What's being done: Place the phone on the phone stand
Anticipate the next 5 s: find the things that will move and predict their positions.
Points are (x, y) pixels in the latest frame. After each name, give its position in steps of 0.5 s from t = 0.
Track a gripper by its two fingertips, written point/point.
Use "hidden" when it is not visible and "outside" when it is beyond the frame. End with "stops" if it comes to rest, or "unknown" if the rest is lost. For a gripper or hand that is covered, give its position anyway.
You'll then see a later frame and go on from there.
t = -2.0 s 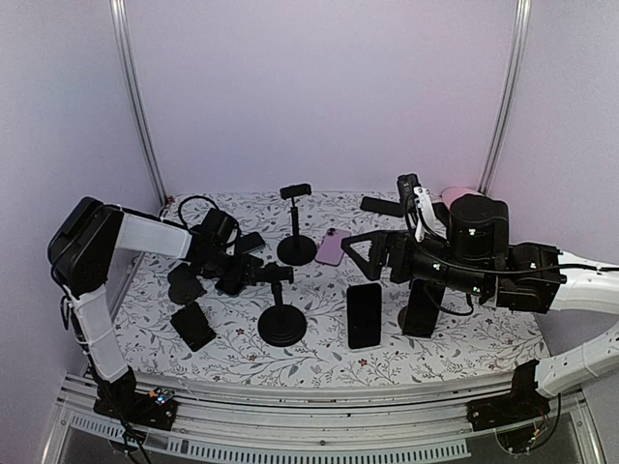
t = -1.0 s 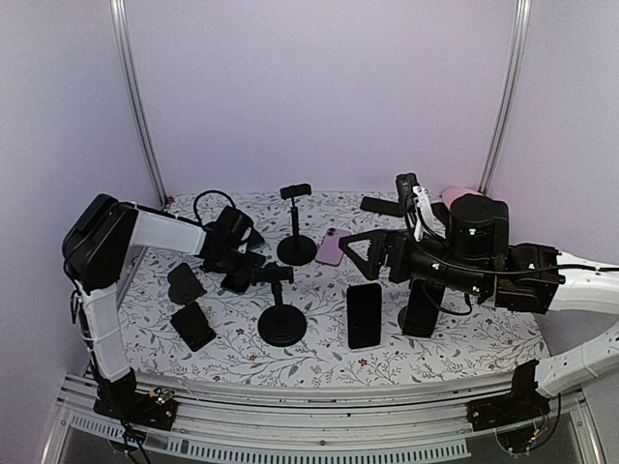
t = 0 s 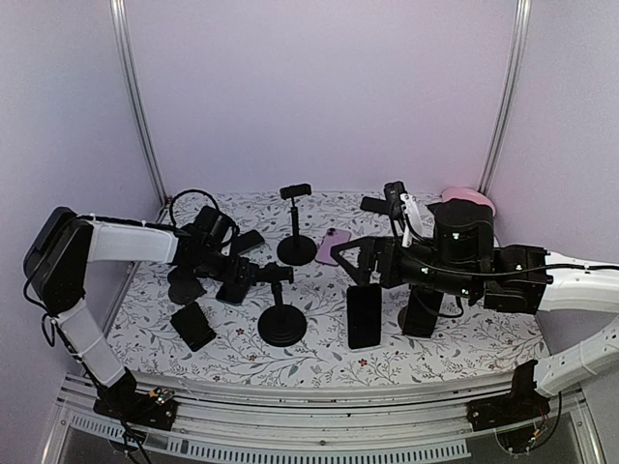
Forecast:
robot's left gripper: (219, 270)/(247, 276) (222, 287)/(252, 296) (231, 281)/(254, 289) (232, 274)/(249, 279) (216, 278)/(246, 286) (219, 287)/(248, 295) (227, 288)/(256, 297) (232, 286)/(256, 293) (230, 289)/(253, 296) stops

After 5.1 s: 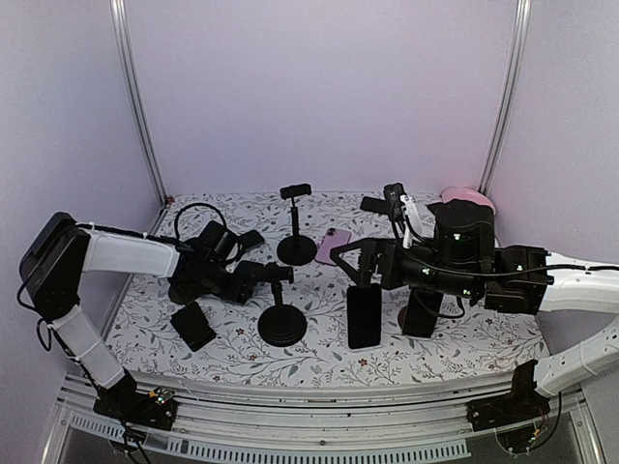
black phone with light rim: (242, 282) (239, 266) (242, 243) (247, 218) (262, 220) (276, 213) (289, 207) (290, 212) (292, 215) (288, 210) (277, 207)
robot's left gripper: (225, 287)/(249, 293) (224, 275)/(248, 280) (223, 247)/(248, 253) (229, 226)/(254, 235) (245, 226)/(270, 239) (252, 222)/(279, 239) (246, 210)/(272, 213) (267, 233)/(269, 230) (269, 236)/(268, 235) (264, 237)/(264, 237) (240, 217)/(240, 217)
robot's right gripper: (331, 253)/(364, 251) (322, 241)/(355, 242) (291, 198)/(315, 206) (270, 204)/(293, 215) (271, 200)/(286, 213) (285, 198)/(285, 199) (302, 187)/(302, 188) (303, 199)/(302, 200) (318, 195)/(318, 196) (333, 185)/(328, 193) (362, 196)/(368, 200)

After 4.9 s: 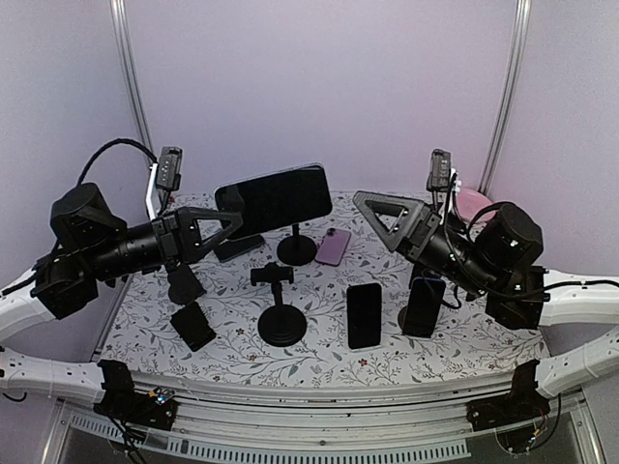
black phone with light rim: (274, 201) (300, 253) (324, 300) (335, 326) (330, 319) (322, 299) (313, 279) (295, 260) (288, 258) (248, 249) (240, 247)
robot's left gripper: (241, 217)/(241, 217) (263, 254)/(263, 254) (289, 301)/(288, 302) (297, 324)/(297, 325) (301, 324)/(301, 325) (303, 284)/(303, 311) (272, 251)/(274, 266) (273, 240)/(273, 246) (276, 242)/(276, 243) (236, 234)/(236, 234) (230, 234)/(231, 235)
robot's right gripper: (356, 196)/(362, 201) (387, 219)/(395, 201) (362, 300)/(363, 269) (358, 331)/(351, 313) (350, 334)/(348, 327) (345, 331)/(345, 329) (328, 284)/(328, 283) (308, 267)/(308, 266) (304, 266)/(305, 262) (313, 264)/(330, 258) (304, 282)/(327, 276)

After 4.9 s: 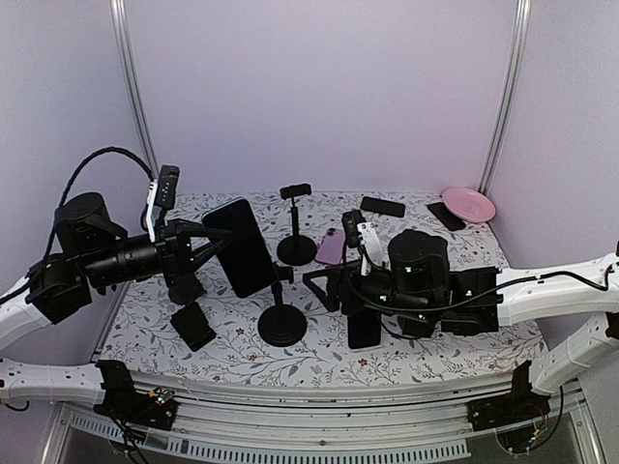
black phone with light rim: (240, 247) (240, 247) (239, 246) (240, 247) (243, 251) (255, 252) (265, 257) (243, 238) (232, 227) stops
robot's left gripper: (229, 234)/(230, 234) (230, 233)/(230, 234) (228, 231)/(229, 232) (231, 233)/(232, 233) (235, 237)/(235, 238) (246, 240)/(247, 241) (258, 247)/(259, 247) (232, 226)/(232, 227) (221, 215)/(221, 216) stops
robot's right gripper: (304, 279)/(326, 272) (296, 276)/(319, 271) (286, 282)/(301, 277) (282, 274)/(291, 271) (286, 279)/(292, 277) (290, 277)/(292, 277) (292, 272)/(296, 271) (282, 278)/(321, 263) (275, 277)/(305, 266) (275, 272)/(294, 266) (279, 276)/(292, 272)

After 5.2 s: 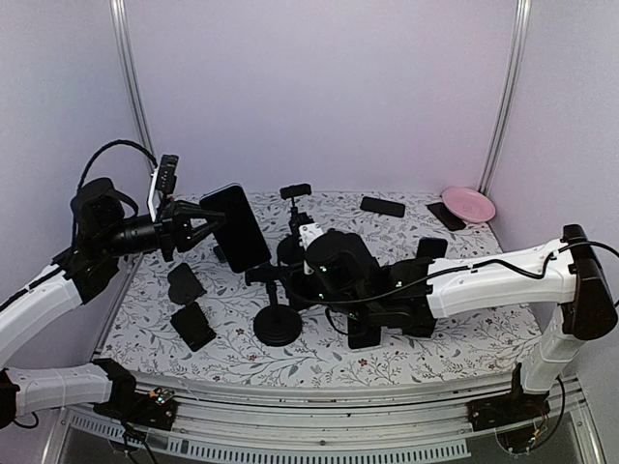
black phone with light rim: (235, 228) (236, 229) (239, 237) (243, 246) (247, 251) (252, 257) (246, 252) (241, 250) (239, 247) (237, 246) (233, 237)
black round-base clamp phone stand: (275, 307) (273, 309) (272, 312) (269, 317) (267, 323) (268, 330) (268, 336) (270, 342) (270, 338) stops
robot's left gripper: (224, 216)/(224, 216) (224, 216)/(224, 216) (227, 219)/(227, 219) (233, 234)/(233, 235) (236, 239)/(236, 240) (244, 246)/(244, 247) (235, 242)/(235, 243) (230, 238)/(230, 239) (228, 238)/(228, 239) (226, 234)/(226, 235) (222, 226)/(222, 227)
robot's right gripper: (279, 274)/(288, 272) (281, 276)/(288, 274) (285, 275)/(287, 274) (279, 280)/(281, 279) (278, 284)/(280, 283) (279, 285)/(281, 284) (279, 288)/(280, 287) (286, 290)/(288, 289) (272, 291)/(300, 278) (284, 297)/(309, 271) (277, 326)/(292, 301)

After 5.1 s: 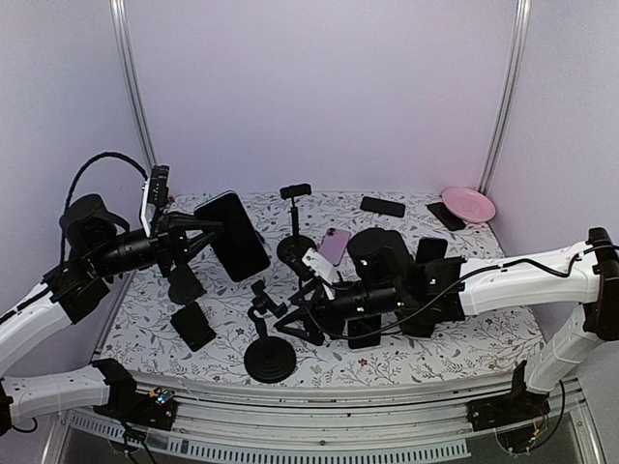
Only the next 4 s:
black phone with light rim: (232, 236) (231, 236) (229, 233) (227, 229) (224, 225) (222, 225) (219, 225) (220, 226) (232, 231)
black round-base clamp phone stand: (269, 335) (270, 336) (273, 335) (276, 333) (299, 322) (284, 304) (282, 307) stops
robot's left gripper: (221, 225)/(221, 225) (221, 224)/(221, 225) (221, 226)/(221, 226) (220, 224)/(220, 225) (213, 215)/(213, 215) (211, 214)/(211, 215) (206, 214)/(206, 214) (206, 214)/(207, 214) (221, 218)/(221, 219)
robot's right gripper: (277, 328)/(290, 303) (274, 328)/(281, 309) (268, 336)/(271, 328) (266, 322)/(267, 320) (278, 288)/(280, 287) (263, 263)/(265, 262) (249, 259)/(264, 255) (253, 265)/(283, 256) (303, 277)/(324, 265)

